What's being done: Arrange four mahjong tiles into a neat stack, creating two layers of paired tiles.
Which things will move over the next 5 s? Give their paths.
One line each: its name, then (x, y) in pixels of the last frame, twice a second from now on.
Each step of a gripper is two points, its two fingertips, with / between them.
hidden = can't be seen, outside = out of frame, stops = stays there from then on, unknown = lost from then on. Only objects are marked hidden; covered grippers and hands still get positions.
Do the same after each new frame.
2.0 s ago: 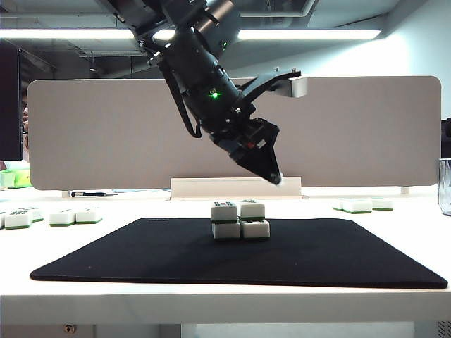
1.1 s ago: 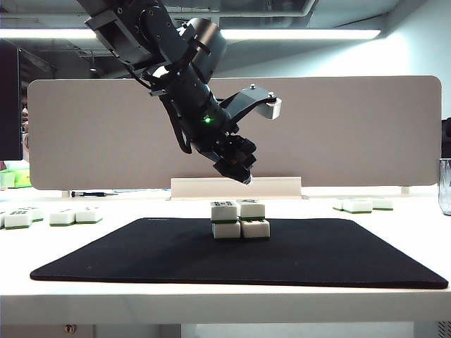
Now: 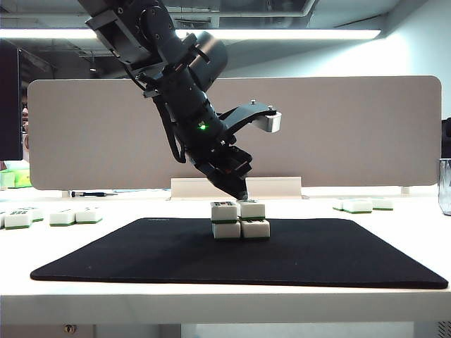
robot's left gripper: (234, 188)/(243, 197) (234, 192)/(243, 201) (259, 169)/(269, 177) (259, 182)/(269, 190) (259, 187)/(269, 195) (268, 195)/(275, 201) (267, 198)/(274, 204) (294, 154)/(301, 158) (190, 78)/(198, 79) (109, 44)/(117, 45) (34, 44)/(43, 45)

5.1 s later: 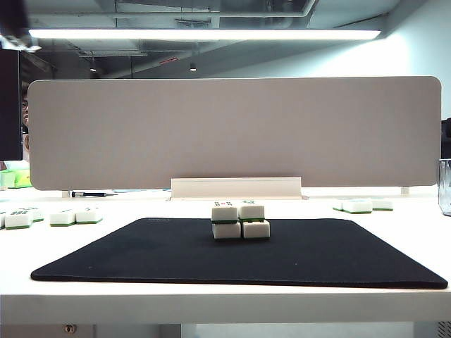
robot's left gripper: (17, 43)/(27, 45) outside outside outside outside outside outside stops

